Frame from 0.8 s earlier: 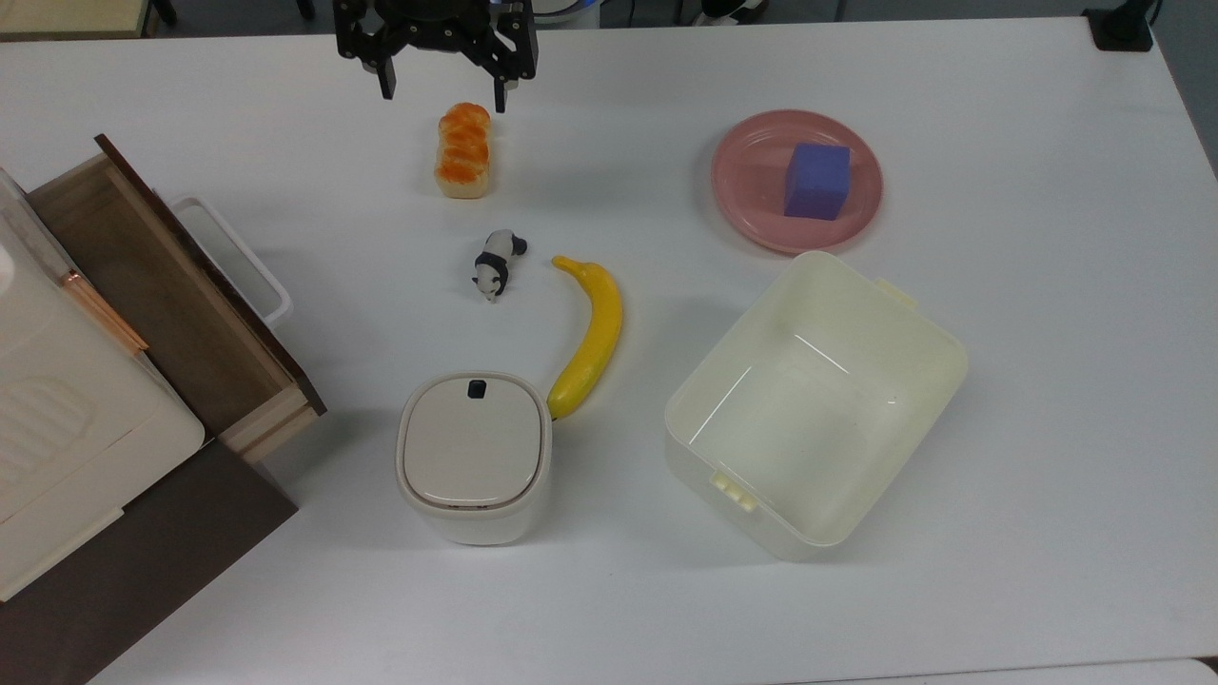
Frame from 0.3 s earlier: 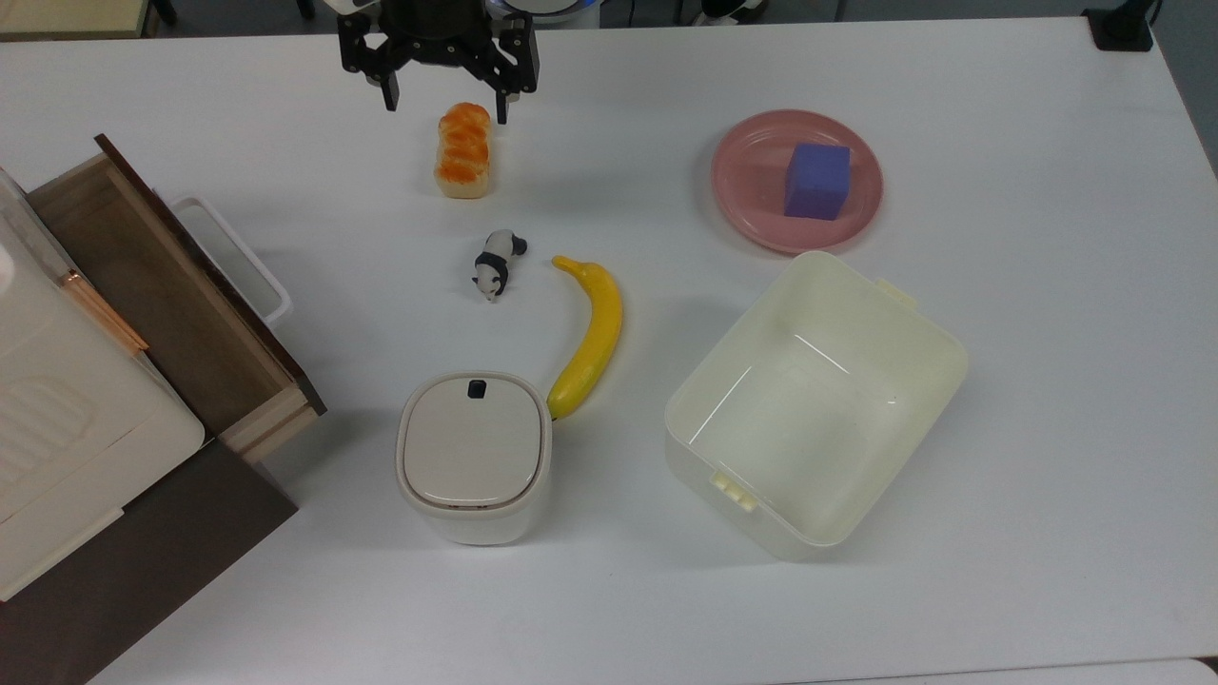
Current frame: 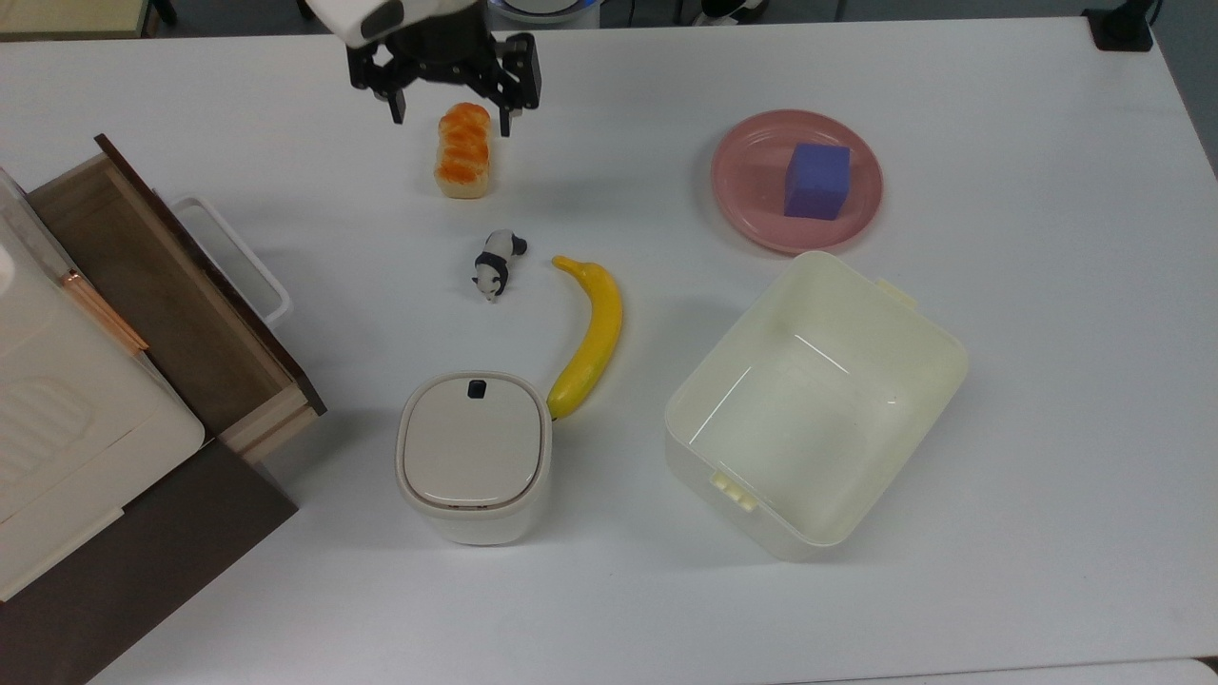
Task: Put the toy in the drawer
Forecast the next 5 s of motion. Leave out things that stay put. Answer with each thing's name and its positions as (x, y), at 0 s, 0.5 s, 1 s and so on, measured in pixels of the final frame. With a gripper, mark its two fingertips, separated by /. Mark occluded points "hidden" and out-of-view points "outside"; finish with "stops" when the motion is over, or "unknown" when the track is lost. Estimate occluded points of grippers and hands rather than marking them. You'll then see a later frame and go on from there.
black and white panda toy: (497, 264) (497, 264) (497, 264) (497, 266) (458, 249) (327, 222) (191, 235) (142, 299) (134, 349) (139, 360) (139, 360)
gripper: (404, 118)/(502, 128) (435, 184)/(521, 194) (467, 243)/(538, 256) (488, 265)/(519, 271) (465, 241)/(499, 247) (302, 222)/(343, 224) (155, 234)/(203, 233) (88, 255)/(159, 255) (104, 260)/(179, 262) (271, 261)/(337, 264) (380, 188)/(472, 191)

